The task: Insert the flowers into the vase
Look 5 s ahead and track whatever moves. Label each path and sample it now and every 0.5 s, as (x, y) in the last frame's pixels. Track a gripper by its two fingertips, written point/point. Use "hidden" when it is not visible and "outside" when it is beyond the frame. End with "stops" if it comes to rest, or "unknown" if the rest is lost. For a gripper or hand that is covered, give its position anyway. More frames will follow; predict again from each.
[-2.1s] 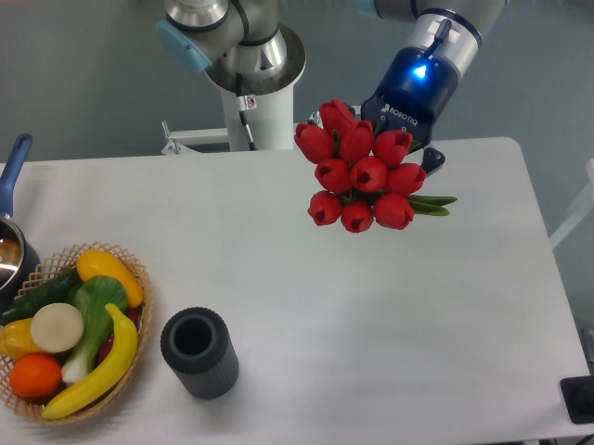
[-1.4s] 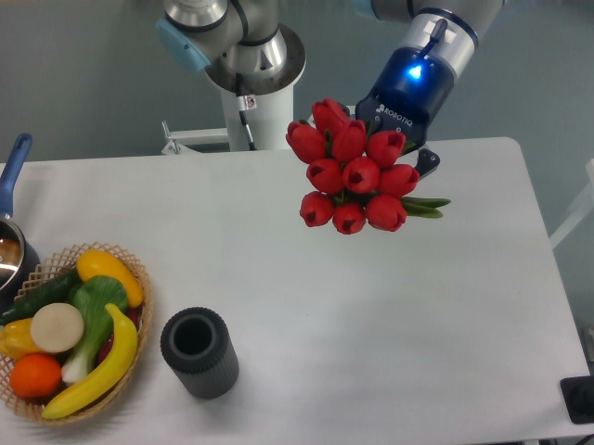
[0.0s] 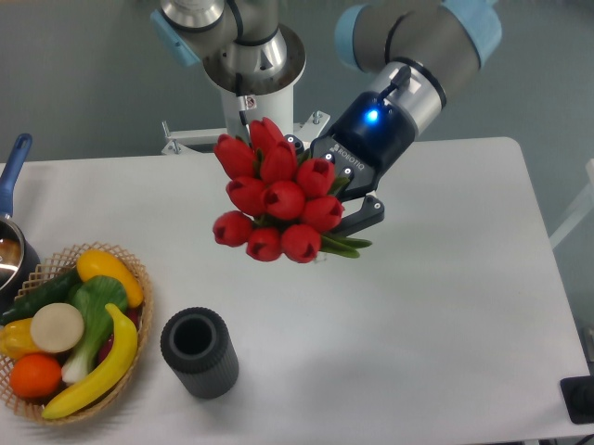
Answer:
red tulip bouquet: (283, 200) (235, 209) (185, 219) (156, 231) (148, 249) (140, 267) (138, 284) (150, 299) (166, 314) (173, 319) (177, 325)
gripper: (288, 249)/(266, 231) (227, 270)/(210, 249) (184, 276)/(171, 253) (157, 285)/(146, 261) (142, 298)/(131, 274) (138, 313)/(128, 288) (137, 324)/(127, 299) (144, 333)/(134, 308) (162, 344)/(152, 321) (169, 344)/(159, 321) (172, 349)/(162, 326)

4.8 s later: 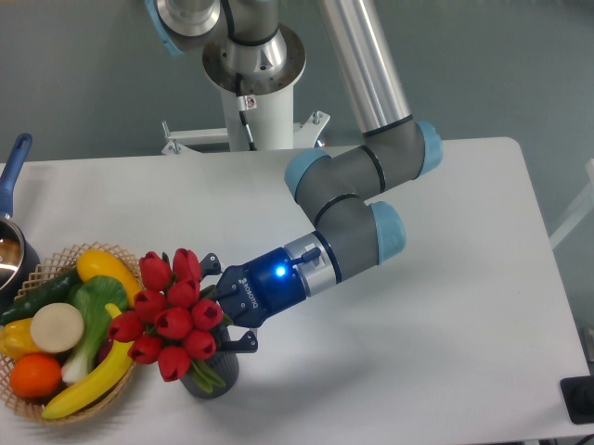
red tulip bouquet: (175, 322) (178, 328) (180, 331) (186, 335) (187, 336) (187, 333) (192, 330) (182, 332) (174, 334) stops
gripper: (171, 348)/(161, 325) (173, 351)/(163, 329) (176, 355)/(166, 332) (182, 356)/(172, 334) (183, 356)/(172, 334) (186, 359)/(171, 328) (197, 361)/(176, 317) (205, 364)/(177, 306) (217, 355)/(187, 300) (242, 340)/(208, 290) (318, 277)/(274, 243)

